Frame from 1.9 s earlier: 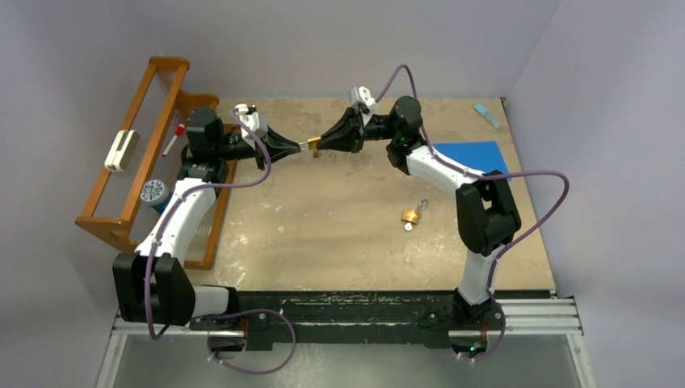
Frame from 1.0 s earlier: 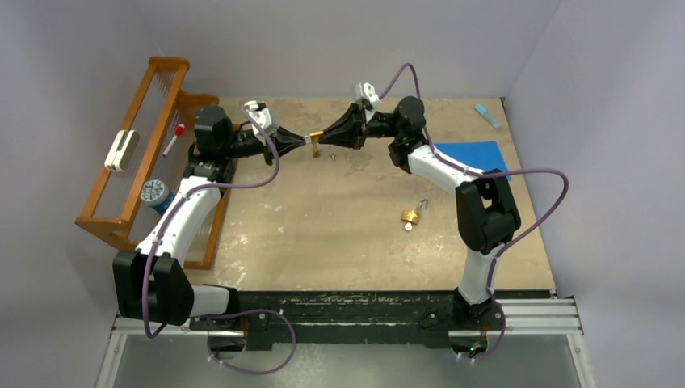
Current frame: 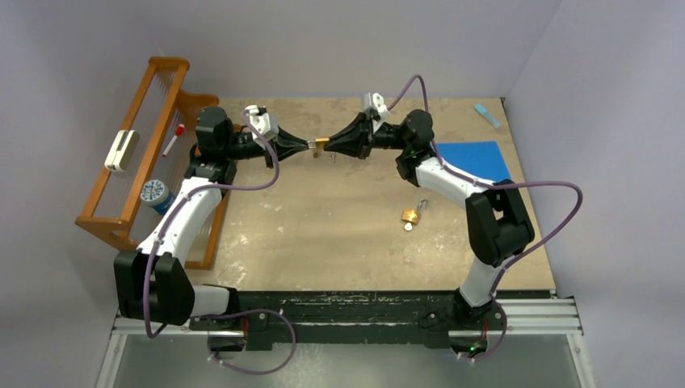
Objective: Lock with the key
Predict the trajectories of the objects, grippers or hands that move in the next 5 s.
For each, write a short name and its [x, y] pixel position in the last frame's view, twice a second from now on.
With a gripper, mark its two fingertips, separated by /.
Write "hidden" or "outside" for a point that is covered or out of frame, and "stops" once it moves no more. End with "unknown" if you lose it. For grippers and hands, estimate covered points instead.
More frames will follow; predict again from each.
small brass padlock: [319, 143] [315, 139] [312, 137] [312, 138] [308, 143] [288, 165] [282, 187] stops
small silver key: hidden hidden [327, 140] [328, 138] [338, 139] hidden [322, 165] hidden hidden hidden hidden
robot's left gripper: [307, 143]/[307, 144] [303, 139]/[303, 141] [300, 137]/[301, 139] [300, 137]/[301, 138] [297, 139]/[297, 140] [278, 160]/[278, 161] [277, 192]/[277, 194] [281, 185]/[281, 186] [285, 181]/[286, 187] [286, 167]/[291, 181] [274, 128]/[296, 143]
robot's right gripper: [325, 144]/[325, 143] [329, 148]/[329, 135] [332, 147]/[334, 127] [321, 144]/[321, 140] [344, 138]/[344, 137] [345, 150]/[346, 150] [330, 169]/[331, 169] [324, 175]/[324, 174] [322, 174]/[323, 173] [319, 181]/[327, 177] [320, 187]/[340, 176]

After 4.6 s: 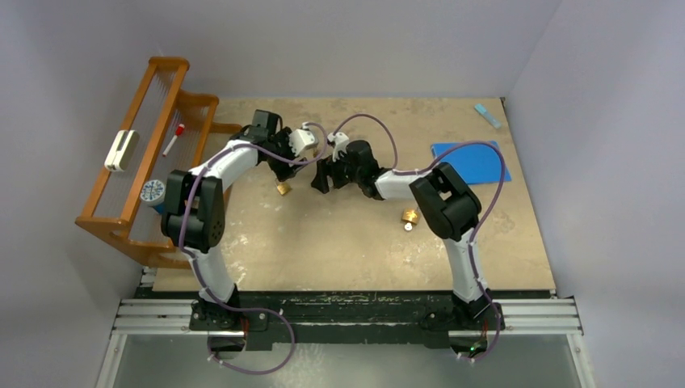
large brass padlock: [412, 214] [412, 214] [412, 214] [412, 214] hidden hidden hidden hidden [360, 191] [356, 184] [350, 177]
robot's left gripper: [284, 156]/[294, 176] [267, 119]/[293, 129] [250, 110]/[280, 111] [252, 118]/[280, 120] [258, 122]/[286, 125] [260, 123]/[288, 126] [261, 120]/[290, 122] [274, 102]/[302, 103] [291, 108]/[320, 116] [292, 111]/[319, 127] [306, 114]/[322, 145]
robot's right gripper: [313, 184]/[330, 174] [321, 186]/[341, 175] [335, 180]/[358, 170] [378, 186]/[406, 193] [395, 213]/[421, 225] [402, 211]/[420, 220] [401, 209]/[414, 214] [387, 202]/[400, 205] [367, 205]/[379, 204] [348, 190]/[353, 180] [352, 190]/[351, 179]

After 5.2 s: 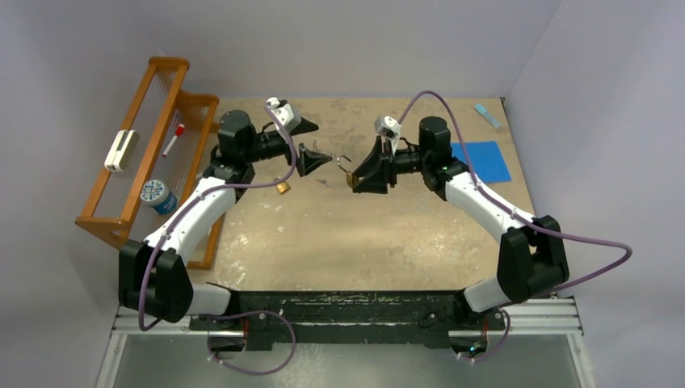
large brass padlock: [349, 175] [350, 181] [341, 185] [334, 195] [333, 194] [335, 190] [338, 185] [340, 180] [340, 172] [337, 169] [333, 168]
robot's left gripper: [318, 126]/[331, 156] [320, 152]/[320, 189] [332, 173]/[323, 207] [332, 153]/[328, 189] [329, 162]/[327, 184] [330, 152]/[328, 180] [327, 169]/[318, 202] [325, 160]/[322, 195] [325, 138]/[331, 175] stops
robot's right gripper: [353, 187]/[352, 176] [357, 193]/[353, 183] [349, 195]/[344, 188] [341, 204]/[337, 197] [340, 204]/[335, 197] [339, 202]/[335, 195] [345, 192]/[340, 185] [346, 186]/[342, 184] [339, 165]/[342, 157] [338, 178]/[342, 170] [337, 175]/[341, 164]

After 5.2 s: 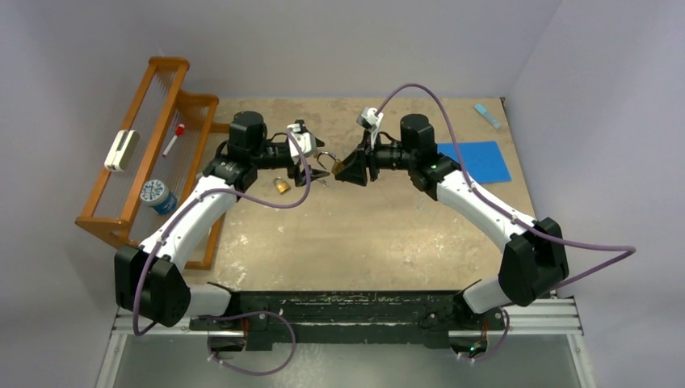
large brass padlock: [334, 165] [338, 163] [352, 118] [336, 81] [322, 91] [324, 101] [329, 102] [332, 104] [336, 111] [341, 124] [344, 122]
robot's left gripper: [325, 145]/[330, 172] [328, 156]/[328, 158] [352, 108]/[352, 111] [307, 73]/[309, 74] [302, 95]/[303, 96] [305, 100]/[307, 101] [309, 101]/[311, 103] [312, 101]/[314, 103] [314, 103]/[316, 104] [305, 105]/[323, 122] [306, 111]/[318, 121]
robot's right gripper: [337, 174]/[341, 163] [337, 178]/[341, 167] [345, 145]/[362, 119] [364, 137]/[378, 107] [351, 123]/[350, 97] [345, 118]/[341, 95] [338, 119]/[332, 100] [337, 113]/[333, 103] [335, 109]/[334, 107] [345, 124]/[344, 121] [347, 121]/[346, 117]

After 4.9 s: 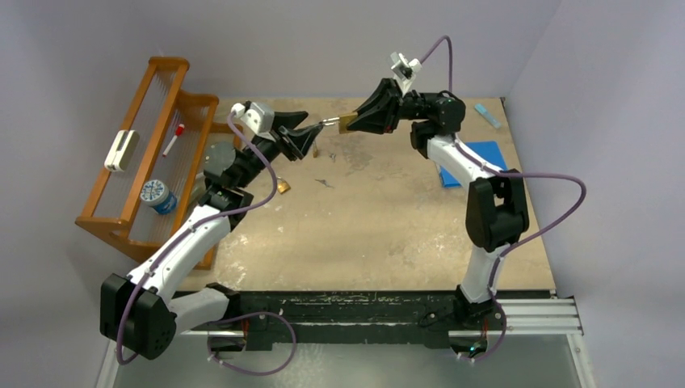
large brass padlock: [344, 122] [344, 120] [344, 122] [342, 122] [341, 113] [340, 107] stops
robot's left gripper: [306, 112]/[320, 123] [306, 113]/[319, 125] [309, 119]/[323, 136] [320, 120]/[327, 131] [320, 113]/[329, 128] [298, 93]/[311, 111] [309, 96]/[317, 112] [313, 98]/[320, 112] [318, 106]/[319, 108] [320, 110]/[321, 112] [323, 110]/[324, 112]
robot's right gripper: [346, 124]/[345, 120] [347, 121]/[346, 117] [347, 122]/[346, 118] [346, 126]/[345, 122] [343, 110]/[343, 106] stops

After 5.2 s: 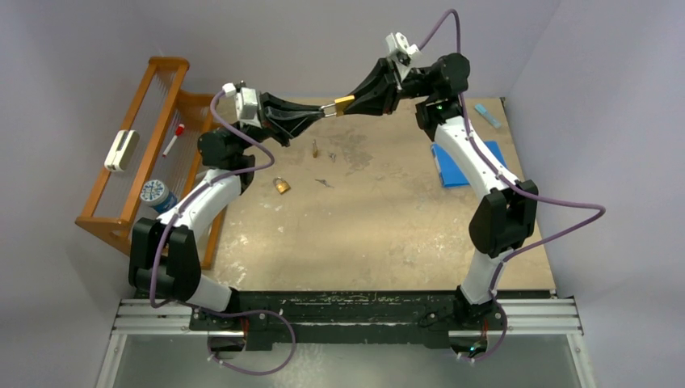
large brass padlock: [340, 106] [338, 103] [337, 101] [330, 102] [324, 104] [325, 104] [328, 98] [331, 89] [334, 81] [338, 75] [339, 95]
robot's left gripper: [324, 109]/[324, 111] [325, 105]/[326, 107] [324, 102]/[325, 104] [320, 94]/[321, 96] [321, 96]/[322, 98] [323, 96]/[324, 98] [326, 98]/[327, 100] [327, 83]/[329, 85] [332, 76]/[333, 77] [339, 71]/[340, 73] [339, 88]/[340, 89]
robot's right gripper: [341, 109]/[340, 104] [339, 107]/[337, 102] [336, 105]/[334, 100] [330, 103]/[329, 99] [323, 114]/[322, 110] [325, 114]/[323, 109] [328, 115]/[326, 111] [329, 99]/[327, 95] [331, 91]/[329, 87] [336, 85]/[334, 80] [338, 107]/[337, 102]

